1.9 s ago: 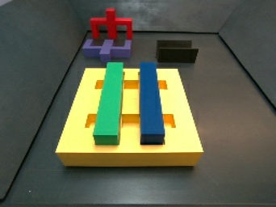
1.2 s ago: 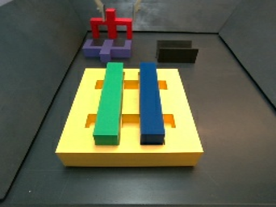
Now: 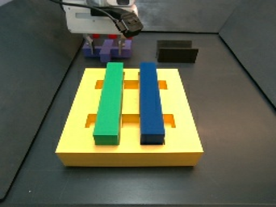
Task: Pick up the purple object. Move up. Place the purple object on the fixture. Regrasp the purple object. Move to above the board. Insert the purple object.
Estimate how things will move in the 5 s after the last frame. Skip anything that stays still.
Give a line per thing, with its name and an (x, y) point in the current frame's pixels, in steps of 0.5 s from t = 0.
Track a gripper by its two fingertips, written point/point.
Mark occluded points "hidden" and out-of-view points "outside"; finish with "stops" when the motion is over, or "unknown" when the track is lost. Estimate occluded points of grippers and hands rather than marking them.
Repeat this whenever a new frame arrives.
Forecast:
purple three-pronged block: (107, 49) (107, 48) (108, 47) (107, 48) (107, 45) (108, 33) (120, 31) (133, 28) (146, 23) (160, 22) (171, 29)
robot gripper: (92, 54)/(120, 55) (100, 58)/(112, 59) (101, 57)/(114, 58) (100, 57)/(112, 58) (99, 55)/(112, 55) (100, 43)/(114, 43) (112, 41)/(126, 42) (125, 36)/(139, 36) (139, 29)/(153, 29) (153, 25)/(168, 26) (165, 31)/(180, 31)

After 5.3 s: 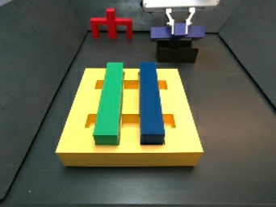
purple three-pronged block: (177, 34) (177, 39) (176, 44) stops
robot gripper: (172, 35)/(187, 34) (169, 39)/(190, 39) (165, 44)/(193, 44) (166, 39)/(197, 39) (168, 31)/(200, 31) (170, 24)/(201, 25) (170, 19)/(201, 19) (167, 17)/(197, 16) (164, 19)/(194, 17) (162, 23)/(191, 22) (159, 30)/(188, 29)

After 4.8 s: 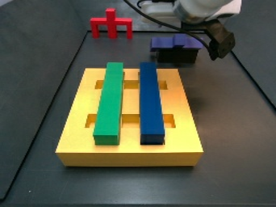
purple three-pronged block: (176, 45) (176, 45) (176, 45) (176, 45) (176, 45) (176, 45) (176, 45) (177, 44) (178, 43) (181, 36) (186, 22)
robot gripper: (160, 27)/(189, 27) (157, 33)/(187, 33) (162, 36)/(191, 36) (166, 39)/(195, 39) (166, 40)/(194, 40) (165, 41)/(194, 41) (167, 43)/(190, 43) (170, 42)/(190, 42) (174, 41)/(189, 41) (177, 34)/(190, 35) (181, 20)/(194, 20)

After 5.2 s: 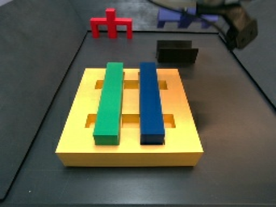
purple three-pronged block: (188, 17) hidden hidden hidden (133, 0) (128, 10) (131, 38) (134, 68) (130, 86) (136, 88) (131, 88)
robot gripper: (182, 14)/(196, 15) outside outside outside outside outside (114, 24)/(146, 23) (118, 58)/(149, 56) (115, 78)/(145, 77) (122, 80)/(151, 79) (116, 80)/(145, 79)

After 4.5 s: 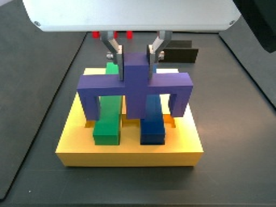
purple three-pronged block: (136, 88) (131, 88) (126, 87) (131, 88) (130, 83) (132, 86) (130, 88) (128, 91) (127, 96) (128, 101) (129, 102)
robot gripper: (122, 80)/(151, 79) (116, 80)/(145, 79) (111, 79)/(140, 78) (117, 80)/(146, 80) (115, 75)/(144, 74) (118, 77)/(146, 76) (116, 81)/(144, 80) (114, 84)/(142, 83) (114, 89)/(141, 89) (115, 94)/(142, 93) (116, 95)/(143, 95)

